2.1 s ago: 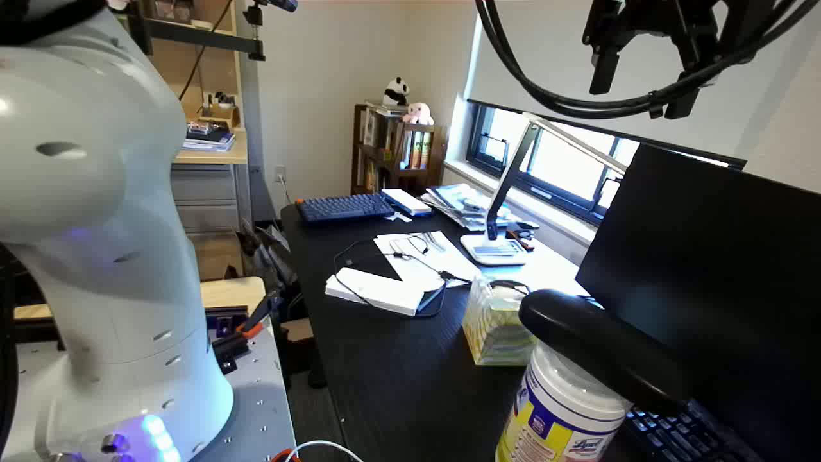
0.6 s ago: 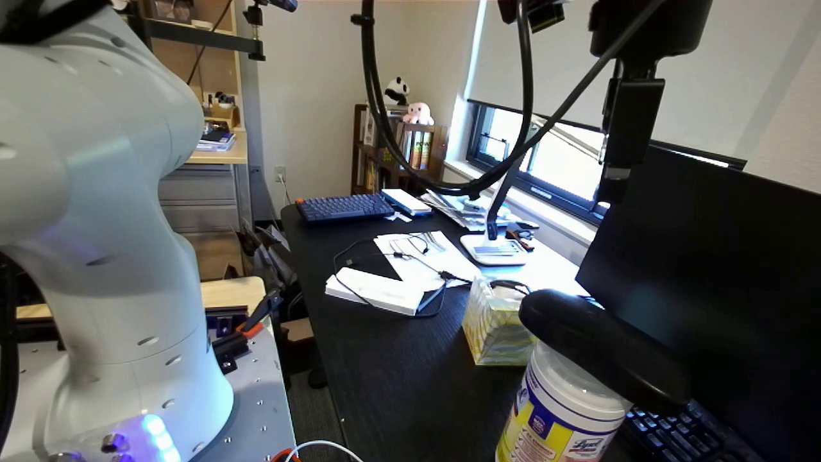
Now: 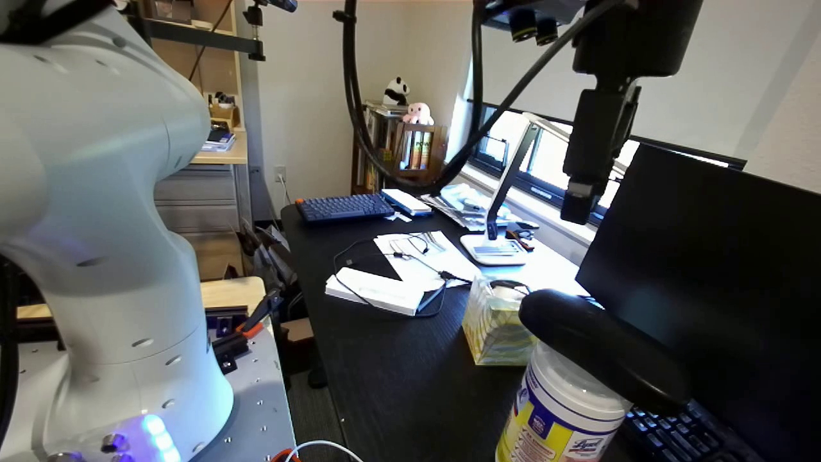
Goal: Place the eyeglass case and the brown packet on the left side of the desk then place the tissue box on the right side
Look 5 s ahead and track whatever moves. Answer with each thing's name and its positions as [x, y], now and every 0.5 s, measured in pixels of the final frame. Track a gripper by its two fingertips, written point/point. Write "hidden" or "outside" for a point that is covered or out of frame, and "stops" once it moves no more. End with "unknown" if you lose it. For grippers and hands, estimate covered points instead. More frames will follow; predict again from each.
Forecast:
black eyeglass case: [604, 350] [604, 350] [604, 350] [604, 350] [604, 350] [604, 350] [602, 352] [601, 354] [601, 353] [603, 352] [605, 324]
black robot gripper: [573, 222]/[589, 204] [541, 259]/[580, 236] [561, 316]/[586, 285] [571, 331]/[592, 298] [581, 347]/[598, 311] [590, 362]/[603, 324] [588, 361]/[600, 329] [587, 360]/[597, 333] [586, 361]/[597, 335] [586, 363]/[598, 334] [588, 335]/[599, 308]

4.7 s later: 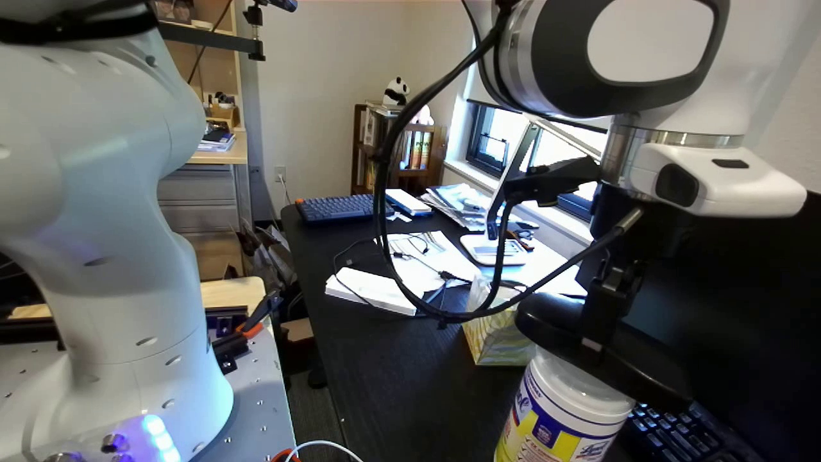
black eyeglass case: [603, 352] [606, 311] [609, 270] [560, 246] [504, 225] [468, 219] [440, 219] [421, 219] [407, 234] [394, 249] [402, 250]
black robot gripper: [586, 363]/[598, 334] [589, 322]/[599, 296] [591, 280]/[600, 258] [549, 255]/[557, 237] [501, 232]/[506, 219] [466, 225]/[473, 214] [436, 223]/[445, 214] [416, 222]/[427, 214] [404, 233]/[416, 234] [393, 244]/[406, 254] [394, 245]/[409, 254]

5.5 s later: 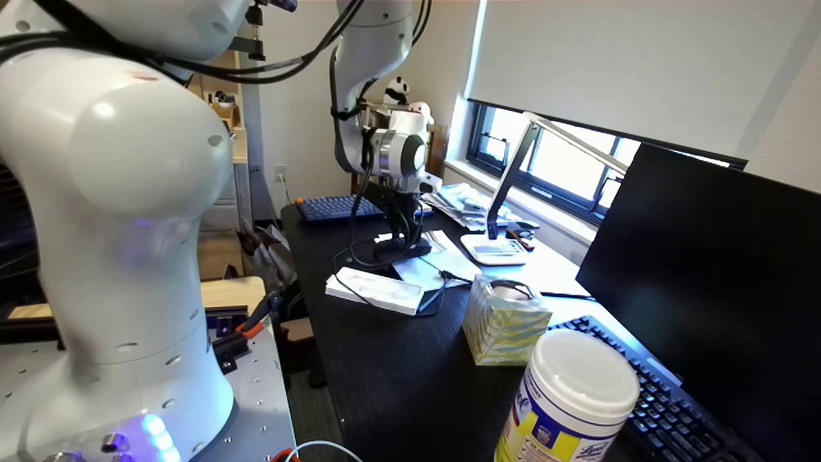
black robot gripper: [395, 244]/[410, 253] [389, 239]/[418, 251] [390, 210]/[422, 221] [396, 208]/[423, 219] [406, 216]/[423, 229] [409, 233]/[420, 250] [412, 264]/[421, 285] [442, 262]/[446, 284] [443, 262]/[448, 284] [433, 286]/[442, 316] [446, 345]/[471, 395]

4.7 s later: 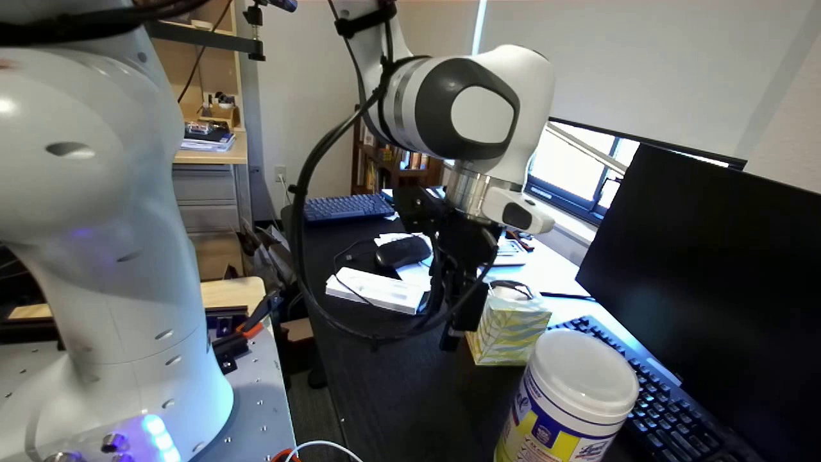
black robot gripper: [432, 314]/[448, 350] [457, 369]/[490, 430] [468, 382]/[505, 450] [461, 425]/[508, 457] [455, 461]/[511, 461] outside outside outside outside outside [457, 405]/[497, 425]

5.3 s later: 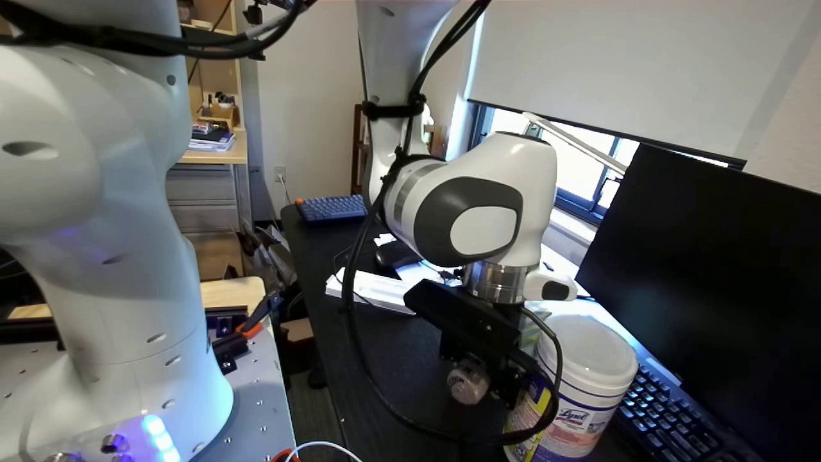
brown packet: [472, 377] [465, 362] [455, 338] [425, 268] [410, 249] [398, 251] [386, 253] [390, 264] [391, 272] stops
black robot gripper: [452, 377]/[494, 395] [445, 362]/[487, 380] [436, 338]/[476, 354] [411, 270]/[443, 278] [396, 252]/[428, 259] [385, 253]/[415, 261] [375, 255]/[402, 263] [377, 264]/[404, 272] [378, 271]/[405, 280] [375, 270]/[411, 282] [380, 250]/[419, 264]

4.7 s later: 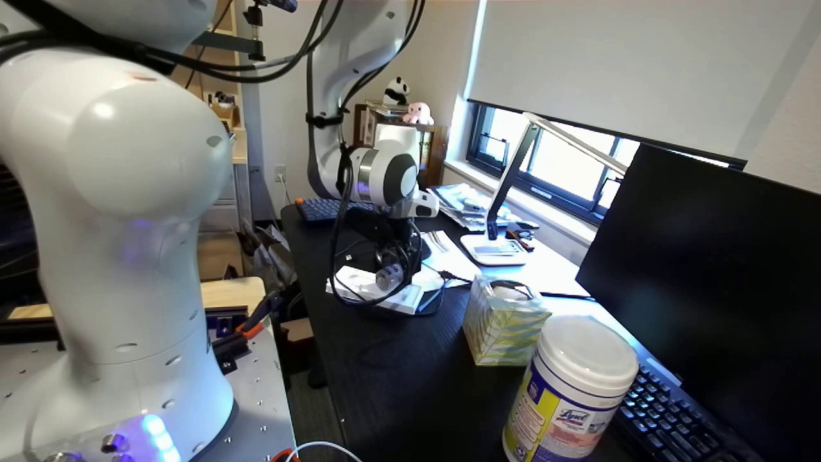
black robot gripper: [373, 268]/[414, 282] [386, 234]/[422, 247] [412, 212]/[444, 224] [432, 209]/[457, 223] [466, 225]/[476, 243] [498, 251]/[502, 271] [506, 257]/[510, 279] [511, 276]/[519, 303] [505, 300]/[517, 332] [499, 304]/[520, 334] [494, 308]/[523, 336]

